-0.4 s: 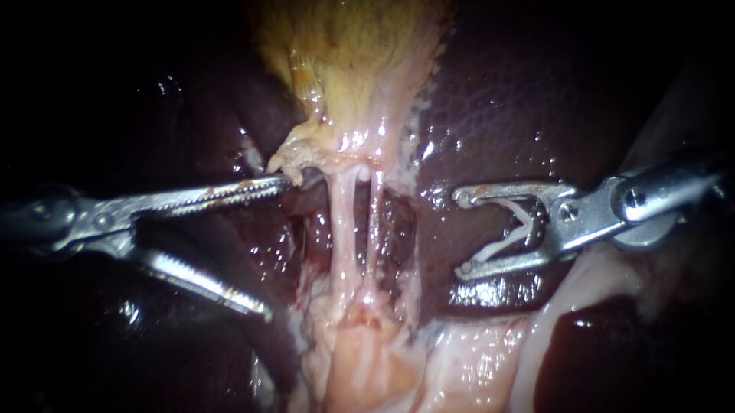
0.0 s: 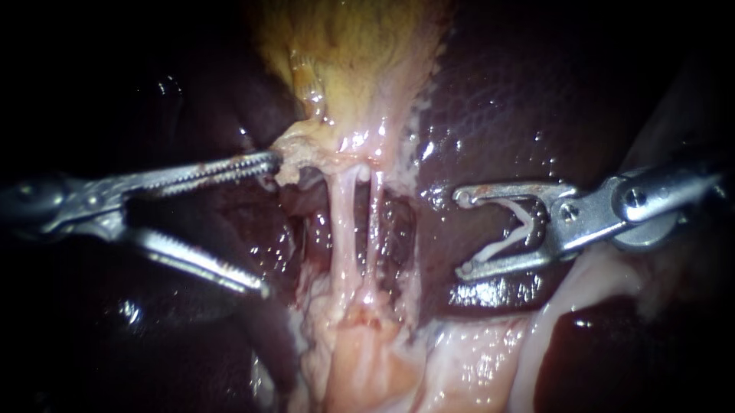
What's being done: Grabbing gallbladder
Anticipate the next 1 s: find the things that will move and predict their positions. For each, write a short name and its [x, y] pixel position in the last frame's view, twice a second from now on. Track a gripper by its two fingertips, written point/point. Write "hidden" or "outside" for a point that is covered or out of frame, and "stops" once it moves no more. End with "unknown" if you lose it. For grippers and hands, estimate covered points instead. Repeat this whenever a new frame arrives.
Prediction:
left gripper: [281, 159]/[270, 290] [291, 120]/[299, 201] [315, 142]/[322, 165]

